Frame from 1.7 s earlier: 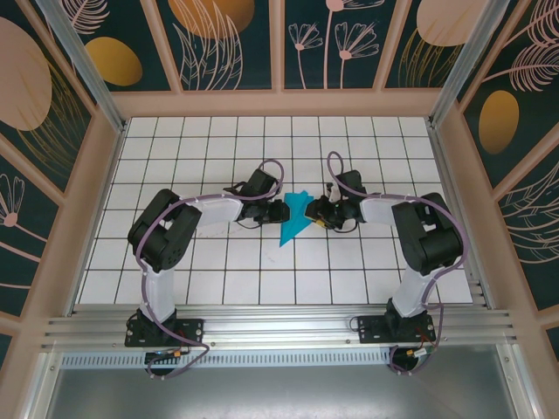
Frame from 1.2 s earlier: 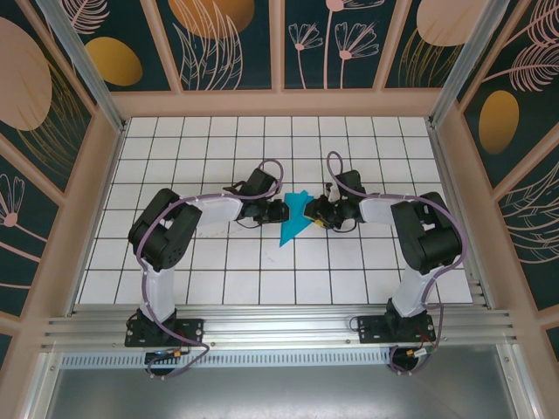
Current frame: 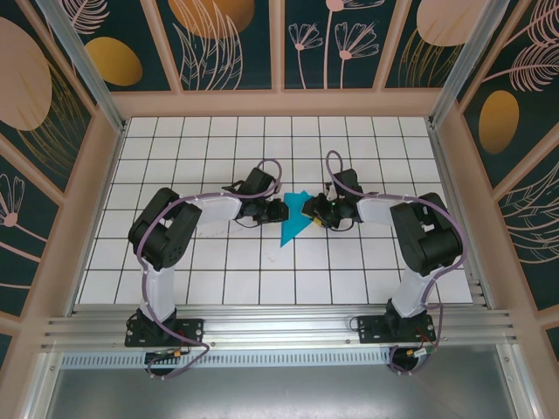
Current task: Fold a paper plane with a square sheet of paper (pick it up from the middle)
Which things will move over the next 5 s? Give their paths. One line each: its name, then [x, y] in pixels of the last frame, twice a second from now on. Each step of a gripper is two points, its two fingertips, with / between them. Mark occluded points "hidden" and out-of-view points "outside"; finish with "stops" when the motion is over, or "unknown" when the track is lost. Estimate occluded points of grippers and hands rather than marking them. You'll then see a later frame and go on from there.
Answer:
blue folded paper: [296, 214] [296, 214] [296, 214] [297, 213] [298, 212] [299, 212] [300, 213] [299, 211] [304, 210] [316, 208] [307, 220]
robot's left gripper: [281, 217]/[287, 217] [282, 218]/[287, 217] [282, 217]/[287, 217] [285, 219]/[291, 218] [287, 220]/[292, 219] [287, 220]/[292, 219] [287, 220]/[291, 219] [286, 220]/[291, 218] [281, 224]/[288, 222] [247, 205]/[256, 202] [206, 210]/[219, 201]
robot's right gripper: [303, 212]/[311, 218] [309, 212]/[317, 218] [309, 214]/[317, 220] [305, 213]/[313, 219] [300, 209]/[308, 216] [299, 211]/[307, 219] [297, 210]/[303, 216] [296, 210]/[299, 213] [298, 210]/[299, 210] [315, 197]/[316, 197] [309, 213]/[310, 213]

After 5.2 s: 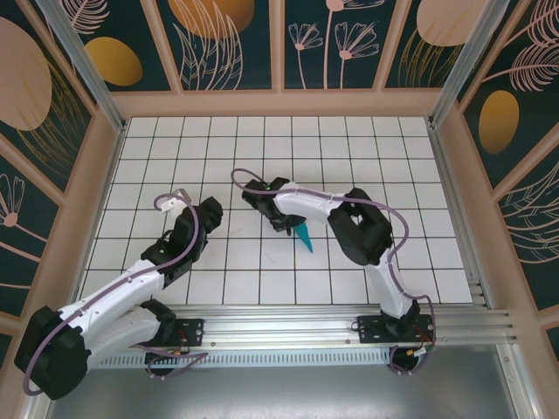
blue folded paper: [295, 221] [283, 223] [283, 223] [282, 224] [283, 224] [284, 224] [284, 224] [285, 224] [287, 220] stops
robot's left gripper: [198, 211]/[212, 201] [205, 216]/[220, 207] [246, 217]/[259, 211] [254, 220]/[266, 214] [255, 221]/[268, 215] [260, 223]/[272, 214] [268, 233]/[278, 225] [275, 227]/[283, 221] [279, 221]/[280, 220] stops
robot's right gripper: [295, 220]/[298, 218] [259, 214]/[284, 210] [300, 221]/[301, 221] [292, 227]/[293, 227] [295, 232]/[296, 232] [296, 231]/[297, 232] [296, 231]/[297, 231] [295, 230]/[297, 231] [300, 222]/[304, 224] [288, 241]/[297, 235] [286, 241]/[294, 232]

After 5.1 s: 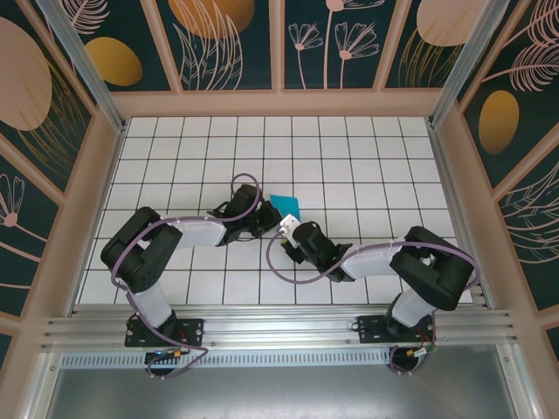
robot's left gripper: [280, 219]/[280, 218] [279, 220]/[280, 219] [279, 220]/[280, 219] [272, 219]/[280, 214] [253, 210]/[266, 200] [256, 213]/[268, 203] [261, 215]/[274, 205] [274, 216]/[286, 207] [282, 216]/[293, 208] stops

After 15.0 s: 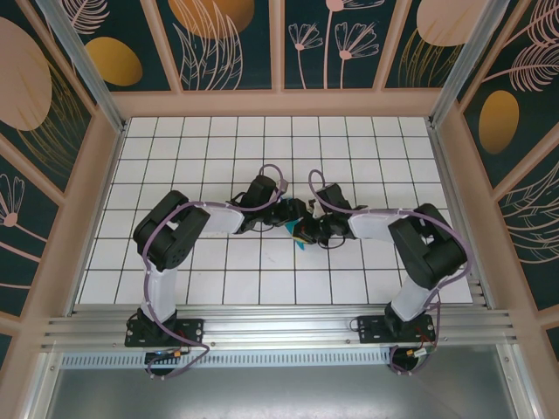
robot's left gripper: [295, 216]/[306, 212] [295, 216]/[306, 212] [295, 217]/[306, 212] [295, 216]/[306, 212] [296, 217]/[307, 212] [292, 205]/[300, 202] [292, 217]/[294, 216] [289, 217]/[291, 216] [281, 208]/[283, 207] [274, 201]/[276, 201] [262, 185]/[265, 184]
robot's right gripper: [293, 236]/[294, 236] [297, 243]/[297, 243] [300, 249]/[301, 249] [295, 232]/[296, 233] [296, 238]/[296, 238] stops

